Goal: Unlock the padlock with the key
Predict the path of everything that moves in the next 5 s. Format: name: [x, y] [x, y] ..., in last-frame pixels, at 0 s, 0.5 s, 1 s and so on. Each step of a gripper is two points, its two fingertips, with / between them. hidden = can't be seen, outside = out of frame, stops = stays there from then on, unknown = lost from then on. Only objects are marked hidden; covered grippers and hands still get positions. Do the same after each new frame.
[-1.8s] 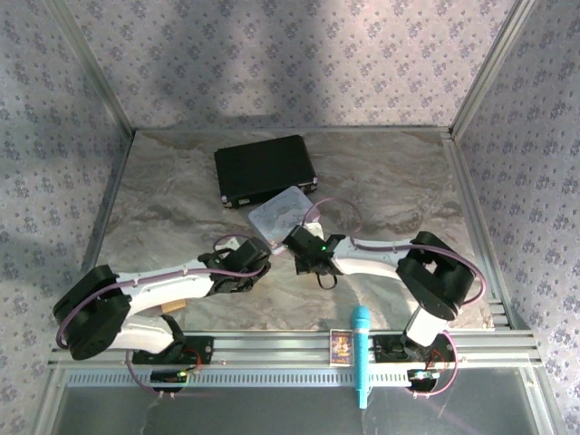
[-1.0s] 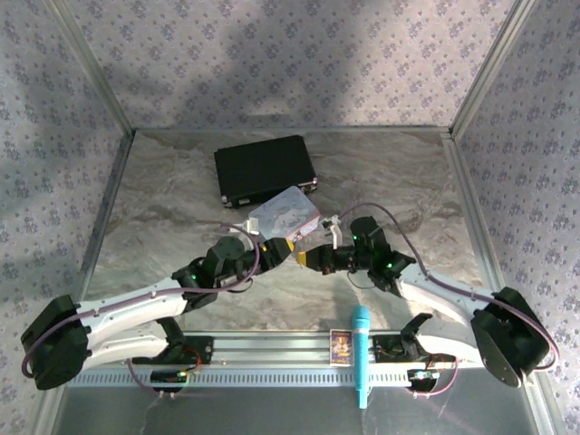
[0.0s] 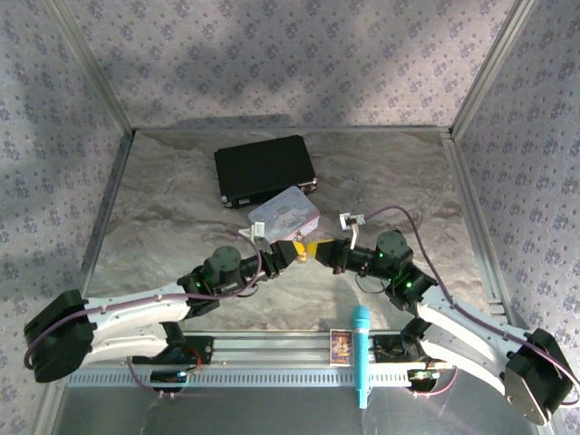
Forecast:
small silver key: [305, 252] hidden hidden hidden hidden [308, 265] [305, 265] hidden hidden [297, 266] hidden
robot's left gripper: [295, 255]/[302, 247] [304, 260]/[308, 247] [311, 265]/[312, 247] [311, 264]/[311, 252] [311, 261]/[310, 255] [309, 261]/[309, 261] [305, 269]/[305, 247] [308, 273]/[307, 248] [304, 266]/[303, 254] [305, 269]/[303, 250] [304, 262]/[303, 254]
robot's right gripper: [308, 247]/[308, 247] [307, 249]/[308, 249] [303, 258]/[303, 258] [309, 262]/[309, 262] [311, 262]/[311, 262] [312, 263]/[312, 263] [313, 264]/[313, 264] [302, 262]/[302, 262] stops

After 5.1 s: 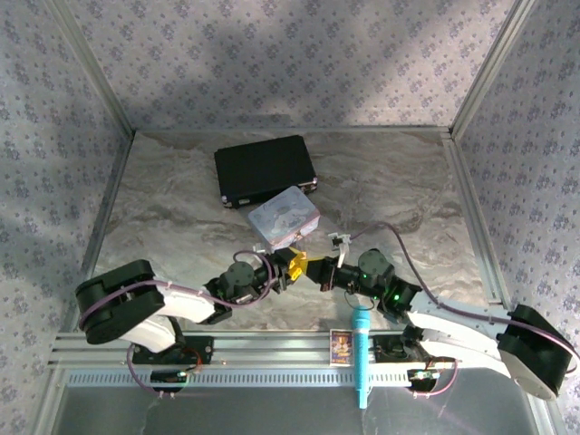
small brass padlock: [302, 257] [302, 256] [302, 256] [296, 250] [288, 244] [281, 237] [282, 242] [287, 242] [280, 243] [270, 243] [264, 237]
small silver key: hidden hidden [293, 257] hidden hidden hidden [277, 252] [279, 253] [276, 250] [273, 247] hidden
robot's left gripper: [303, 261]/[301, 254] [297, 258]/[297, 258] [291, 251]/[291, 251] [282, 230]/[282, 230] [282, 229]/[282, 229] [282, 228]/[282, 228] [275, 234]/[281, 227] [281, 239]/[284, 237] [282, 236]/[282, 236] [267, 229]/[267, 229] [263, 227]/[263, 227]
robot's right gripper: [301, 263]/[301, 263] [300, 265]/[301, 265] [298, 266]/[304, 264] [286, 242]/[291, 238] [278, 244]/[281, 241] [281, 240]/[281, 240] [282, 251]/[282, 251] [283, 257]/[283, 257] [286, 250]/[294, 245] [273, 241]/[279, 242] [264, 240]/[266, 240]

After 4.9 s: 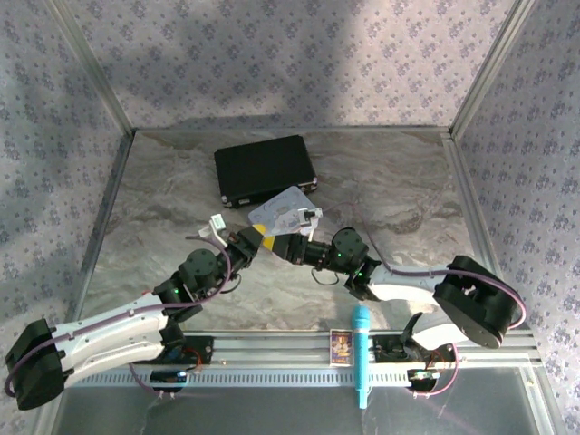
small brass padlock: [264, 237] [263, 237] [262, 237] [279, 245] [297, 253] hidden [304, 263] [303, 263] [301, 263] [297, 260] hidden
small silver key: hidden hidden hidden hidden [319, 255] [322, 257] [327, 259] [324, 262] [318, 265] [309, 260] [302, 257]
robot's left gripper: [264, 228]/[264, 228] [262, 226]/[262, 226] [261, 226]/[261, 226] [251, 239]/[260, 223] [270, 241]/[290, 235] [288, 255]/[307, 253] [291, 250]/[306, 247] [292, 250]/[298, 248] [296, 249]/[299, 248] [293, 250]/[295, 248] [292, 246]/[294, 244]
robot's right gripper: [264, 241]/[266, 241] [264, 240]/[265, 241] [265, 242]/[265, 242] [275, 241]/[275, 241] [309, 250]/[309, 250] [327, 263]/[327, 263] [331, 264]/[331, 264] [333, 267]/[333, 267] [323, 269]/[323, 269] [313, 264]/[314, 264] [306, 262]/[306, 262]

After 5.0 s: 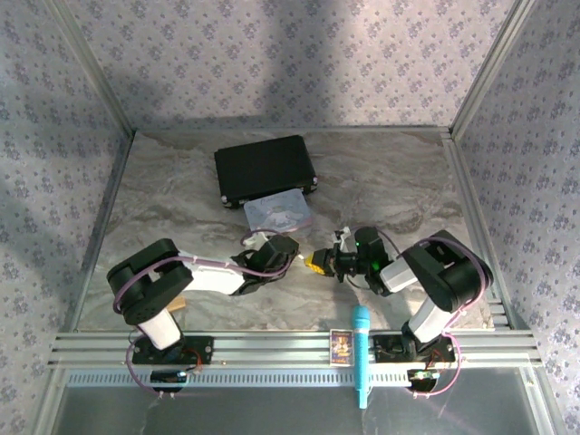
robot's left gripper: [292, 246]/[294, 244] [293, 244]/[294, 242] [293, 243]/[294, 241] [290, 243]/[292, 240] [291, 244]/[293, 241] [293, 246]/[295, 243] [296, 250]/[297, 247] [294, 256]/[296, 254] [293, 257]/[295, 255] stops
robot's right gripper: [306, 262]/[306, 262] [304, 258]/[304, 259] [303, 257]/[303, 258] [301, 256]/[301, 257] [300, 254]/[300, 255] [300, 254]/[300, 254] [299, 253]/[303, 259] [302, 264]/[316, 262] [298, 269]/[306, 263] [294, 270]/[301, 265] [295, 266]/[295, 266]

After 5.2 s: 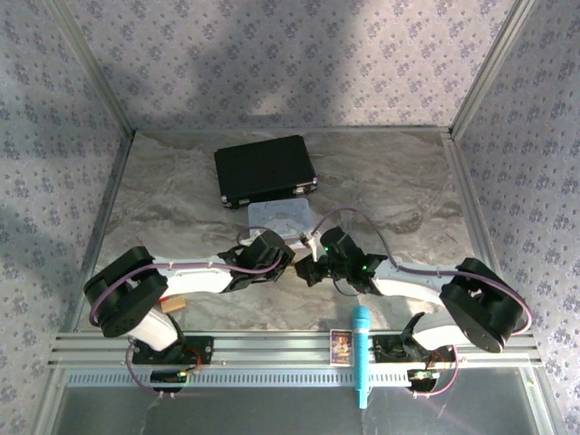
light blue and pink tin box: [280, 225] [279, 227] [277, 230] [275, 232] [268, 230] stops
small brass padlock: [291, 266] [287, 272] [282, 278] [278, 284] hidden hidden hidden hidden [269, 278] [269, 278] hidden
robot's left gripper: [290, 258]/[292, 256] [292, 257]/[294, 255] [290, 265]/[292, 262] [276, 271]/[279, 270] [268, 270]/[274, 269] [263, 273]/[274, 274] [266, 271]/[271, 273] [268, 272]/[279, 275] [252, 252]/[287, 255] [223, 267]/[254, 258] [221, 274]/[250, 263]
robot's right gripper: [295, 266]/[296, 265] [299, 264]/[301, 263] [304, 255]/[325, 253] [304, 236]/[329, 238] [295, 231]/[316, 234] [292, 229]/[313, 233] [292, 229]/[312, 233] [292, 228]/[314, 233] [301, 221]/[330, 223] [276, 264]/[301, 256] [264, 272]/[282, 268]

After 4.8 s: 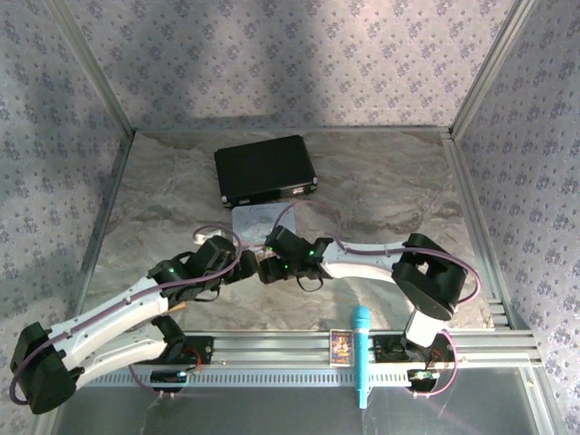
robot's left gripper: [222, 272]/[251, 261] [222, 274]/[250, 263] [221, 275]/[250, 263] [214, 253]/[247, 250] [231, 225]/[254, 240] [243, 234]/[257, 250] [244, 241]/[253, 255] [243, 241]/[251, 252] stops
robot's right gripper: [265, 272]/[284, 266] [264, 274]/[279, 270] [267, 273]/[273, 272] [273, 272]/[275, 271] [275, 271]/[276, 271] [278, 272]/[279, 272] [280, 270]/[280, 270] [281, 264]/[282, 264] [283, 260]/[283, 260] [283, 256]/[283, 256] [285, 254]/[285, 254]

